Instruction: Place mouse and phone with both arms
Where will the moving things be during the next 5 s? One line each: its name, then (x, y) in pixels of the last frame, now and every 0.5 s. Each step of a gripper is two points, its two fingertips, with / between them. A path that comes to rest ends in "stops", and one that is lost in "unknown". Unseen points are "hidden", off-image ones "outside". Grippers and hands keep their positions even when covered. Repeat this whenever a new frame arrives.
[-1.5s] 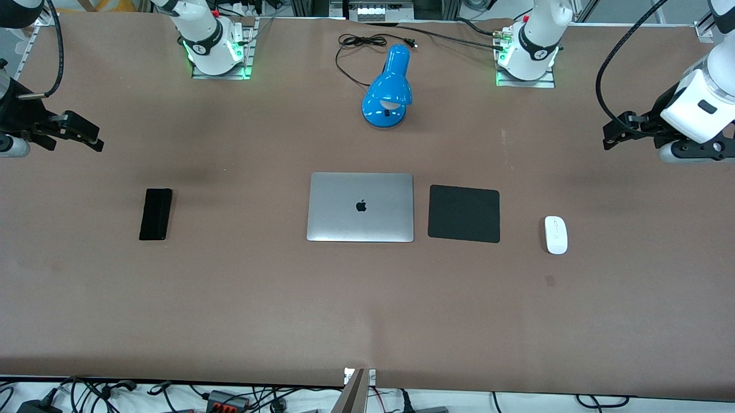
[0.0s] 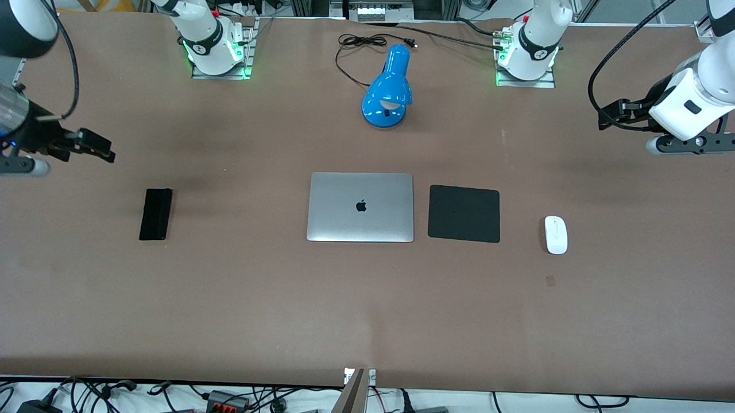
black phone: (156, 215) (156, 215) (156, 215) (156, 215) (156, 215) (156, 215) (156, 215) (156, 211) (164, 211) (221, 210) (267, 204)
white computer mouse: (556, 234) (556, 234) (556, 234) (556, 234) (556, 234) (556, 234) (556, 234) (558, 239) (582, 238) (558, 227) (497, 219)
robot's left gripper: (601, 126)/(646, 124) (604, 127)/(648, 123) (607, 135)/(649, 132) (575, 210)/(611, 207) (549, 232)/(581, 233) (546, 234)/(576, 235) (543, 231)/(568, 233) (547, 236)/(566, 237) (571, 235)/(592, 236) (546, 222)/(571, 223) (485, 215)/(507, 215)
robot's right gripper: (70, 158)/(111, 159) (95, 185)/(131, 187) (122, 205)/(154, 207) (134, 214)/(164, 217) (136, 220)/(165, 223) (139, 215)/(167, 218) (141, 212)/(169, 216) (144, 209)/(167, 211) (152, 210)/(176, 210) (208, 207)/(233, 209) (254, 203)/(278, 205)

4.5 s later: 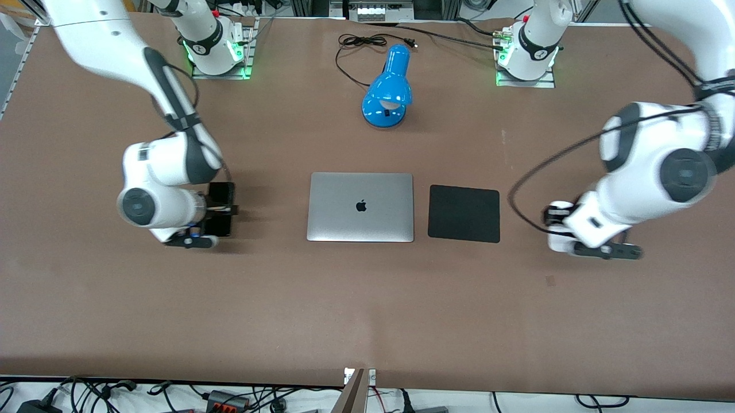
black phone: (219, 210) (267, 204) (279, 202) stops
white computer mouse: (560, 227) (498, 219) (475, 214) (470, 215) stops
robot's left gripper: (549, 222)/(573, 224) (487, 215)/(508, 215) (464, 211)/(483, 211) (460, 212)/(479, 211) (456, 213)/(484, 212) (483, 212)/(516, 213) (548, 184)/(589, 190) (593, 170)/(637, 175) (610, 152)/(656, 156) (605, 140)/(651, 144) (604, 141)/(650, 145)
robot's right gripper: (206, 208)/(231, 209) (254, 203)/(277, 205) (268, 201)/(291, 202) (270, 204)/(293, 206) (267, 210)/(295, 211) (226, 217)/(260, 218) (162, 222)/(202, 221) (110, 219)/(153, 219) (61, 205)/(105, 204) (45, 190)/(92, 188) (61, 168)/(105, 167)

